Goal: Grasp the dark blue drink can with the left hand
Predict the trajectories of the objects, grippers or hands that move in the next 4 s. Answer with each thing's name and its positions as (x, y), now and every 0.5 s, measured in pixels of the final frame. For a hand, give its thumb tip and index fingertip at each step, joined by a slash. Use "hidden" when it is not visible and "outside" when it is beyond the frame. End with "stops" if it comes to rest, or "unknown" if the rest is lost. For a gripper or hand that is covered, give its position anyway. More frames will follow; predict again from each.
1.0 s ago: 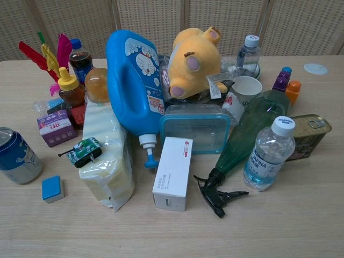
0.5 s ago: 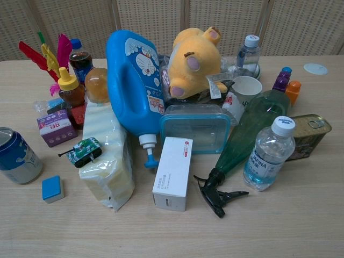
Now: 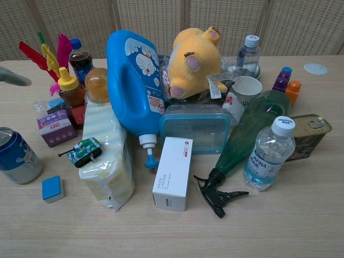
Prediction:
dark blue drink can: (15, 155) (15, 155) (15, 155) (15, 155) (15, 154) (14, 153) (13, 152) (16, 131) (17, 56)
left robot hand: (0, 129)/(31, 83) (0, 155)/(44, 109) (0, 172)/(53, 125) (0, 180)/(57, 131) (0, 179)/(60, 127) (6, 176)/(51, 146) (6, 173)/(31, 150) (10, 152)/(33, 129) (9, 75)/(31, 48)

